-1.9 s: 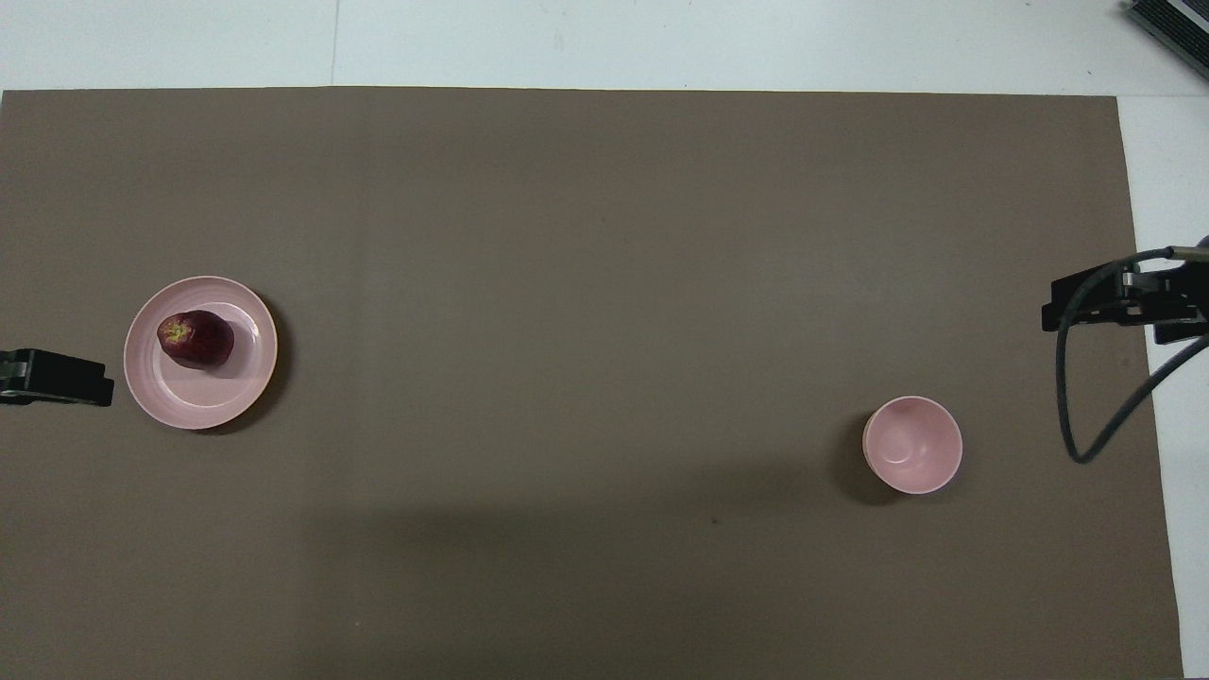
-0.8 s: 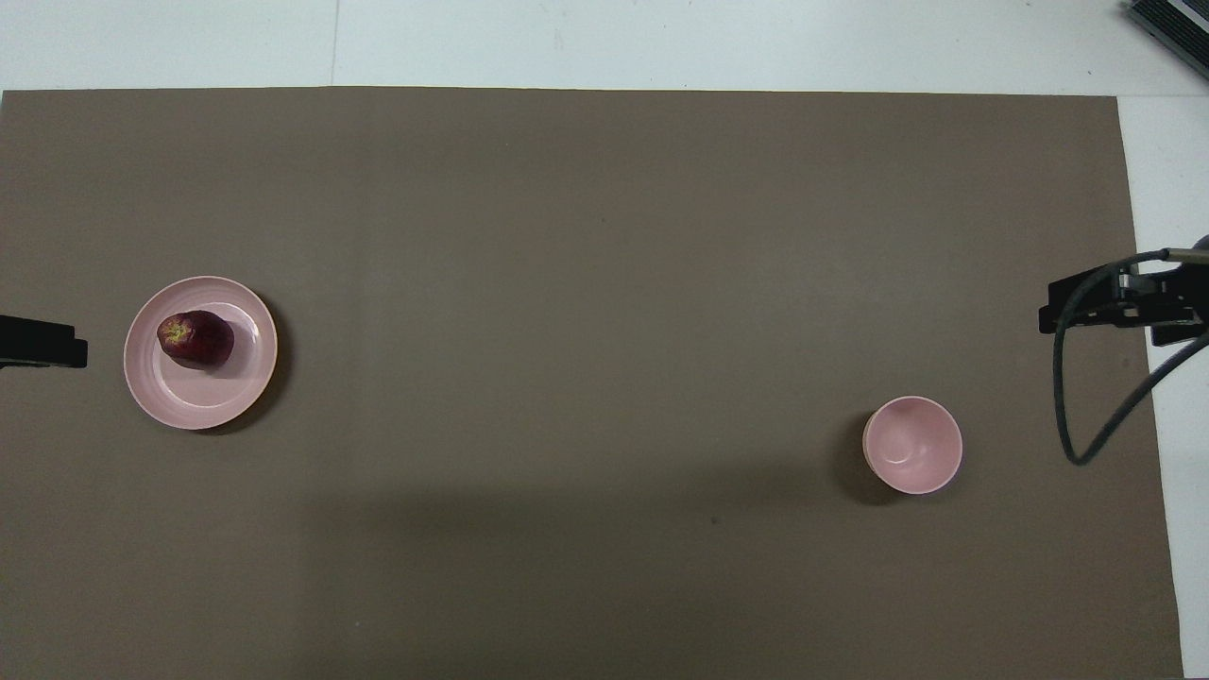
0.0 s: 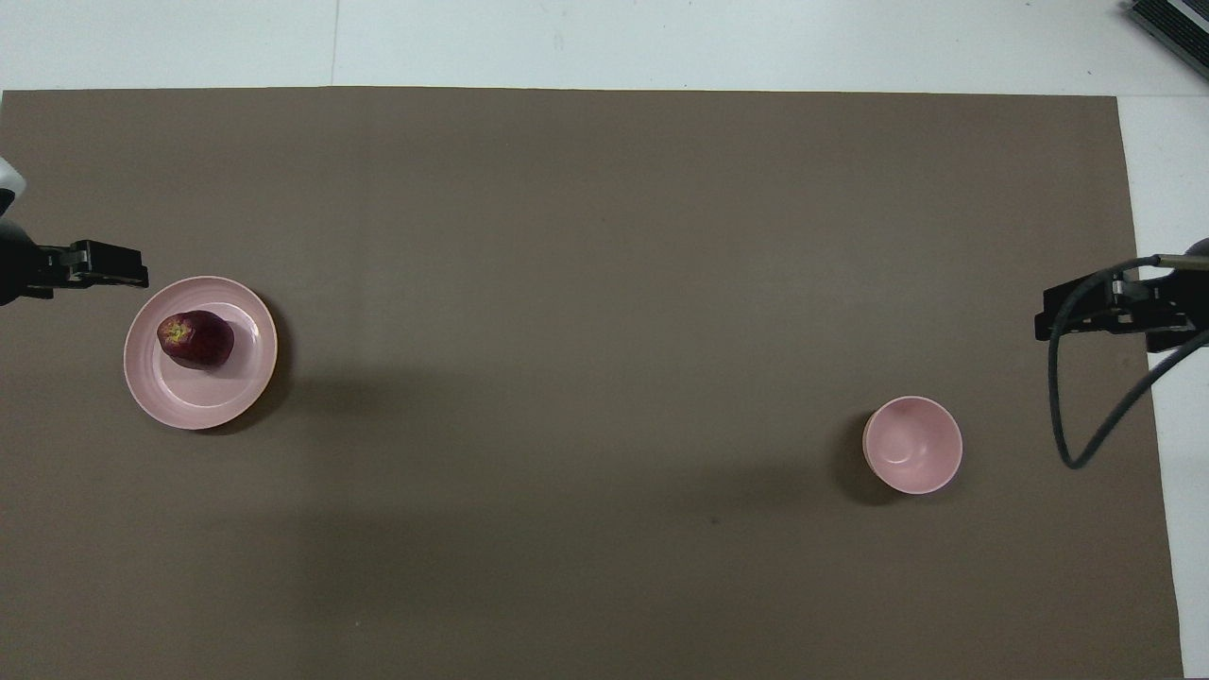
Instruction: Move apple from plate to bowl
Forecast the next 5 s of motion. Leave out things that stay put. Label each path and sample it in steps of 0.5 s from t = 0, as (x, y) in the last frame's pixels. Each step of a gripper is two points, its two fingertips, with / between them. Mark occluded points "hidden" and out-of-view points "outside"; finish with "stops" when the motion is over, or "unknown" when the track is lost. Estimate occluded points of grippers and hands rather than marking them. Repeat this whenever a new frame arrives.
dark red apple: (195, 340) (195, 340) (196, 340) (203, 338) (209, 327) (222, 286) (267, 298) (348, 323) (442, 348) (492, 359) (502, 363)
robot's left gripper: (137, 277)/(47, 287) (191, 296)/(116, 309) (225, 316)/(157, 331) (223, 329)/(173, 341) (222, 313)/(178, 327) (236, 271)/(199, 291) (283, 274)/(257, 302) (345, 310)/(323, 339) (487, 330)/(458, 358) (501, 339)/(472, 368) (519, 343)/(489, 372)
robot's right gripper: (1149, 339)/(1044, 327) (1141, 348)/(1036, 337) (1118, 358)/(1015, 349) (1016, 367)/(926, 360) (897, 406)/(823, 394) (773, 418)/(712, 374) (652, 432)/(606, 358) (561, 421)/(543, 334) (521, 410)/(512, 319) (524, 402)/(517, 312) (504, 402)/(501, 326)

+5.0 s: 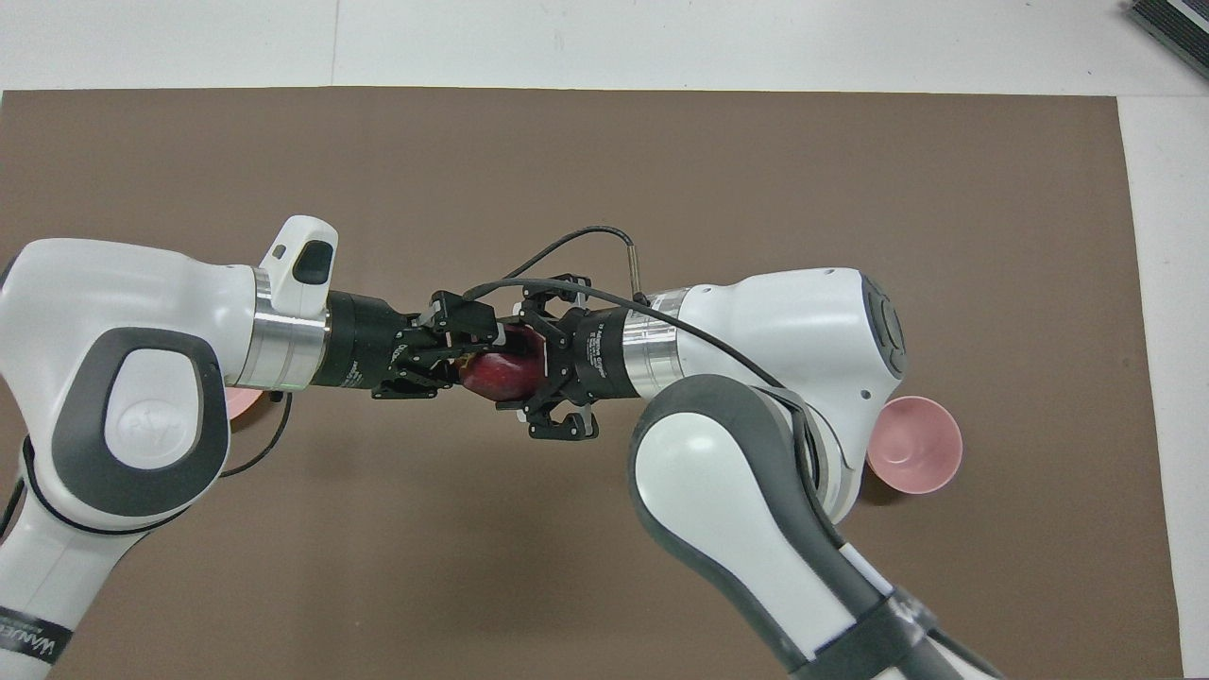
dark red apple: (502, 363) (514, 361) (596, 363) (720, 370) (840, 395) (913, 433) (920, 450) stops
robot's left gripper: (519, 343)/(488, 372) (522, 338)/(487, 372) (462, 309)/(406, 357) (303, 312)/(219, 337) (195, 321)/(85, 320) (134, 351)/(16, 351) (127, 355)/(11, 356) (116, 345)/(4, 350) stops
robot's right gripper: (504, 402)/(500, 327) (514, 399)/(509, 325) (607, 398)/(588, 333) (741, 388)/(705, 332) (859, 400)/(809, 364) (946, 433)/(895, 410) (946, 457)/(897, 437) (1007, 407)/(929, 393) (1097, 349)/(1002, 342) (1164, 345)/(1056, 337) (1153, 333)/(1047, 326)

